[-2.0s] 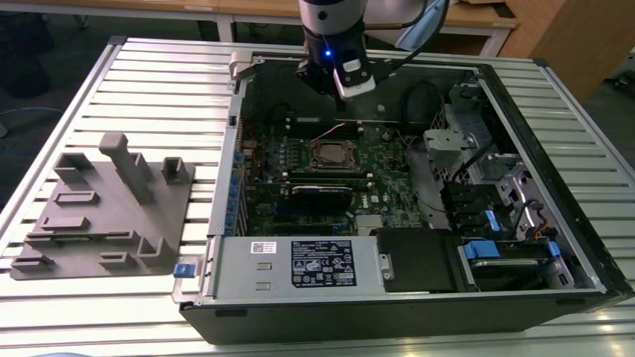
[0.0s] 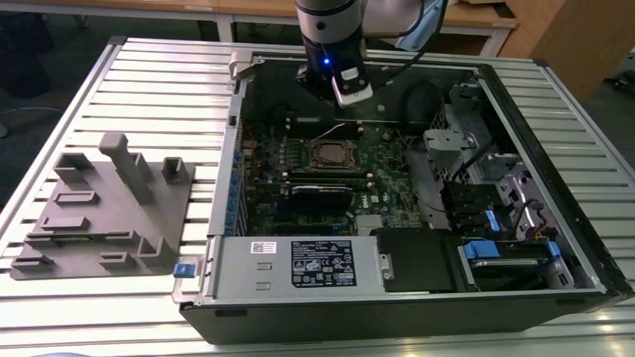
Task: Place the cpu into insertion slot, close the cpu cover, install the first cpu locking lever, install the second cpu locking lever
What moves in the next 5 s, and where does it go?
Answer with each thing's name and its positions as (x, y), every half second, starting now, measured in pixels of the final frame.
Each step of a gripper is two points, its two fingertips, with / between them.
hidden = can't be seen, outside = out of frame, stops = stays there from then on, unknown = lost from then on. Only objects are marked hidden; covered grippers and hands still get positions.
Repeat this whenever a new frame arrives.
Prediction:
gripper: (342, 120)/(342, 120) (342, 121)/(341, 121) (341, 125)/(341, 125) (341, 128)/(340, 128) (341, 132)/(340, 132) stops

